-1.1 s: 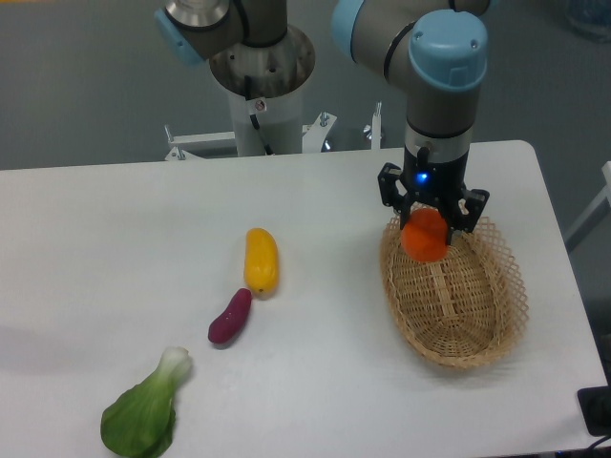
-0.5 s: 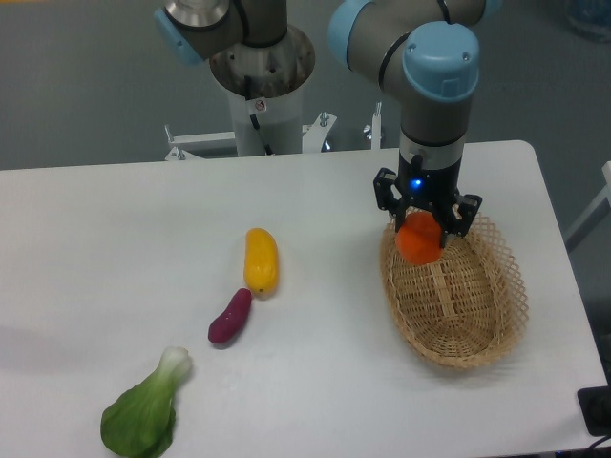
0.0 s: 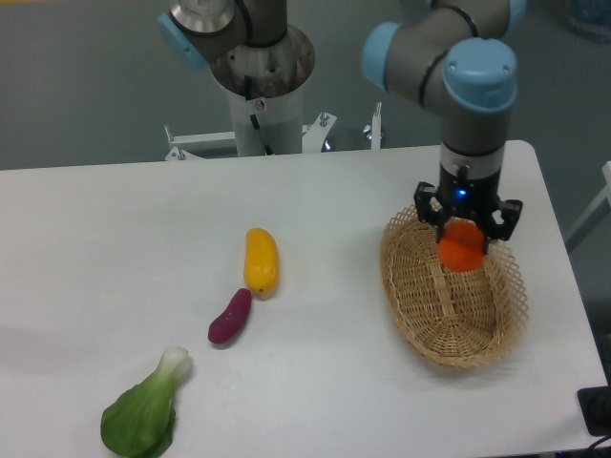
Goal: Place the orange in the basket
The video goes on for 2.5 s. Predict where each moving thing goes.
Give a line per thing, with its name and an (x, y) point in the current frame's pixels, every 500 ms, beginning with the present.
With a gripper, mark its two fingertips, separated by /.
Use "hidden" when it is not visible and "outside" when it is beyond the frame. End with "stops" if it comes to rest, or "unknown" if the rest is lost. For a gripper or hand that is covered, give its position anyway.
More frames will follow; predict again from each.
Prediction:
orange: (462, 246) (475, 270) (461, 279) (455, 281) stops
gripper: (481, 247)/(445, 238) (496, 268)/(460, 266) (479, 276)/(443, 274) (473, 277)/(436, 273) (492, 274)/(438, 270) (522, 261)/(463, 253)

